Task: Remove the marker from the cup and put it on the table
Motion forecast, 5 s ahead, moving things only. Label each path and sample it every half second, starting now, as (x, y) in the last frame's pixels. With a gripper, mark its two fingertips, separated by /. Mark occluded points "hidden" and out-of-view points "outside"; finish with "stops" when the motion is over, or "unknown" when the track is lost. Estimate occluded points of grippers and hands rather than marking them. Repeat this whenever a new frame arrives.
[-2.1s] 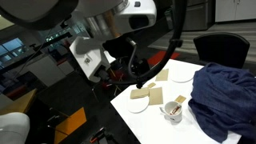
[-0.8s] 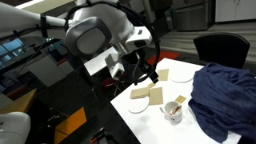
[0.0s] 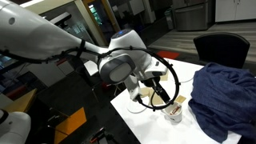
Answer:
red and white marker: (175, 111) (175, 111) (175, 111) (175, 111) (175, 111) (175, 111) (175, 111) (175, 111) (175, 111) (175, 111) (175, 105)
gripper: (168, 102)/(158, 90) (171, 112)/(160, 100) (171, 113)/(161, 102) (169, 115)/(161, 106) (169, 113)/(162, 105) (171, 110)/(166, 104) (173, 110)/(168, 104) (175, 111)/(170, 105) (177, 112)/(173, 107) (177, 111)/(175, 109) (176, 107)/(174, 105)

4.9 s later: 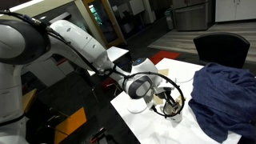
red and white marker: (176, 106) (172, 99) (166, 86) (157, 78) (147, 74) (138, 77) (138, 81) (145, 82) (152, 82) (157, 84) (160, 86)
gripper: (177, 108)/(175, 106) (172, 100)/(170, 98) (168, 86)/(166, 85) (158, 77)/(156, 76) (147, 74)/(146, 73) (138, 76)/(138, 75) (138, 81)/(137, 80) (146, 82)/(145, 81) (153, 82)/(152, 81) (157, 84)/(157, 83) (160, 87)/(161, 85)

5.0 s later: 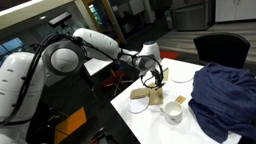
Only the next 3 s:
red and white marker: (160, 86) (163, 90) stops
gripper: (160, 87)/(161, 85) (161, 88)/(162, 84) (160, 87)/(161, 79) (155, 80)/(156, 72) (150, 76)/(151, 69) (145, 75)/(145, 67) (143, 77)/(143, 70)

